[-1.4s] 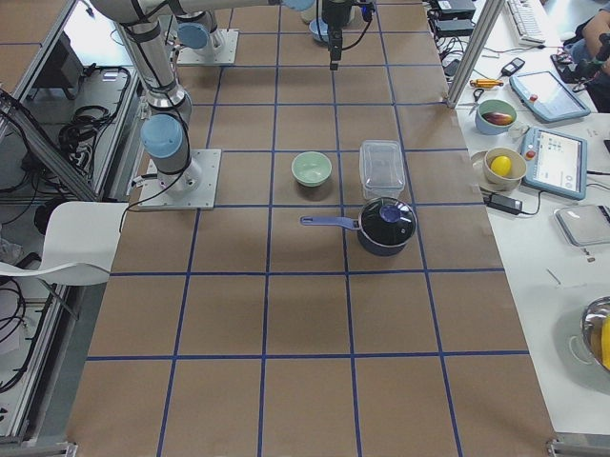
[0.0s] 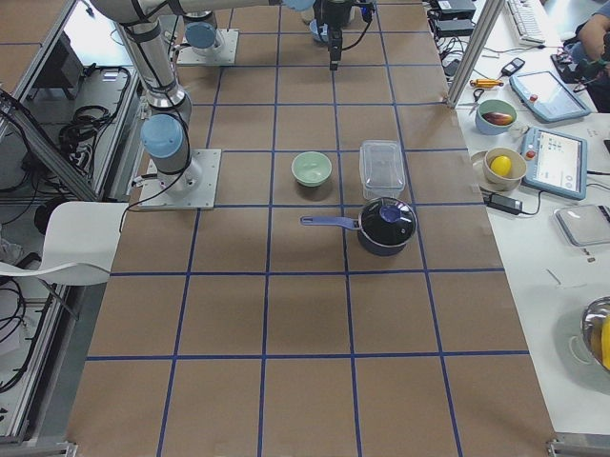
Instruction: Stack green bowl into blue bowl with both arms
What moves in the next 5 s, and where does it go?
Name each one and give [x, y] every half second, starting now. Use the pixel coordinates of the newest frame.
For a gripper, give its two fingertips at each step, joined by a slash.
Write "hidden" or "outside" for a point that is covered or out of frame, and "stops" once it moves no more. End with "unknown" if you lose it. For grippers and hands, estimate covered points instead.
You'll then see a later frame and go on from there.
blue bowl: [323, 30] [323, 30] [325, 32] [328, 36] [332, 39] [334, 60] [336, 84] hidden hidden [339, 90] [339, 90]
left gripper: [320, 37]/[320, 33] [319, 40]/[319, 36] [322, 41]/[322, 39] [327, 44]/[327, 41] [332, 46]/[332, 44] [338, 66]/[338, 64] [342, 89]/[342, 87] outside outside outside outside
right gripper: [334, 70]/[334, 63] [334, 70]/[334, 63] [334, 69]/[334, 63] [334, 69]/[334, 62] [334, 69]/[334, 62] [336, 71]/[336, 64] [337, 77]/[337, 70] [337, 104]/[337, 96] [337, 131]/[337, 123] [326, 176]/[327, 168] [315, 184]/[316, 176]

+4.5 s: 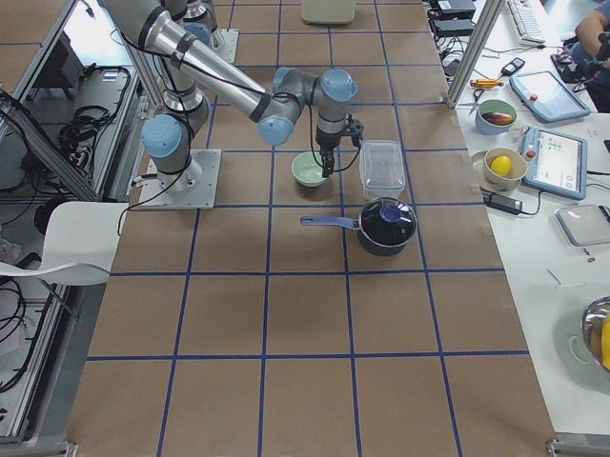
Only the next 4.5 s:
green bowl: [312, 169] [312, 169] [321, 149] [338, 117] [348, 92] [344, 83] [340, 79] [338, 86] stops
right gripper: [326, 177]/[327, 169] [314, 184]/[315, 176] [318, 166]/[319, 159] [333, 130]/[334, 126] [342, 103]/[343, 101] [339, 94]/[340, 91] [340, 90]/[341, 86] [350, 96]/[352, 90] stops

